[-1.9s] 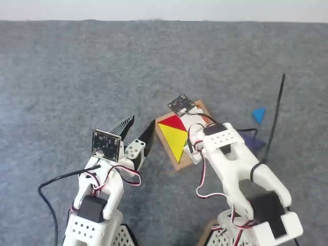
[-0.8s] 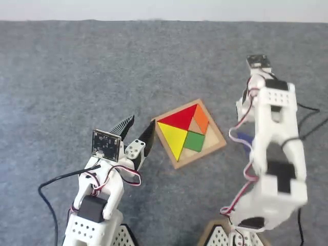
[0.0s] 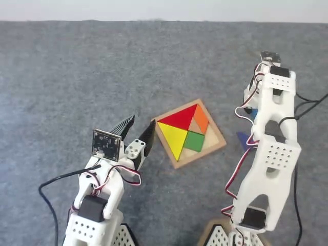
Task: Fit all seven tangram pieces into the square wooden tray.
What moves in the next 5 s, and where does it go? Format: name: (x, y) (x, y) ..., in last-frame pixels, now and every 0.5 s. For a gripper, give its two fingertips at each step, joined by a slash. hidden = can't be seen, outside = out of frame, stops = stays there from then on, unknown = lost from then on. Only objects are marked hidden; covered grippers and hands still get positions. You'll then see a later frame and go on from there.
small light blue triangle: (259, 114) (259, 114) (246, 124) (232, 134) (202, 152) (191, 158) (190, 157) (190, 156) (190, 154) (188, 153) (187, 154)
right gripper: (249, 113)/(266, 114) (254, 113)/(265, 114) (240, 123)/(252, 122) (226, 132)/(238, 131) (196, 151)/(207, 148) (185, 157)/(198, 153) (194, 157)/(205, 152) (203, 156)/(212, 150) (199, 160)/(208, 153) (195, 161)/(203, 155) (198, 158)/(206, 151)

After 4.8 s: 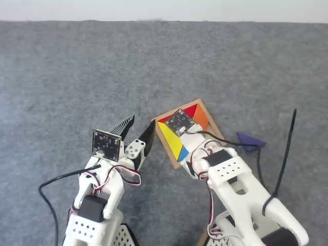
purple triangle: (250, 142) (250, 142) hidden hidden hidden hidden (250, 142) (251, 142) hidden hidden (251, 151)
right gripper: (194, 161)/(201, 154) (205, 152)/(213, 147) (216, 149)/(225, 142) (228, 149)/(238, 140) (240, 149)/(251, 138) (245, 150)/(256, 138) (251, 150)/(260, 137) (251, 152)/(260, 139) (246, 164)/(257, 147) (249, 160)/(259, 146) (245, 171)/(257, 152)

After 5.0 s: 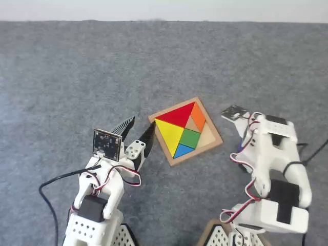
purple triangle: (251, 151) hidden hidden (254, 156) hidden hidden (264, 161) (264, 161) (262, 159) (251, 153) (228, 142)
right gripper: (245, 171)/(257, 152) (230, 167)/(242, 153) (235, 160)/(248, 148) (247, 151)/(260, 142) (257, 158)/(270, 149) (264, 167)/(277, 156) (262, 170)/(274, 156) (261, 170)/(271, 156) (259, 168)/(268, 155) (248, 158)/(257, 147) (222, 139)/(235, 136)

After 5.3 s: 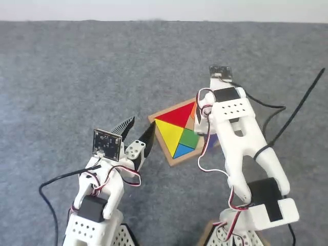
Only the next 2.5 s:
purple triangle: (213, 139) (203, 137) (204, 138) stops
left gripper: (135, 116)/(155, 121) (135, 116)/(155, 121) (135, 116)/(155, 121) (135, 116)/(155, 121) (134, 124)/(154, 129) (132, 155)/(150, 160)
right gripper: (207, 135)/(220, 134) (198, 132)/(212, 133) (197, 132)/(212, 133) (211, 128)/(227, 130) (250, 135)/(264, 139) (254, 160)/(269, 163)

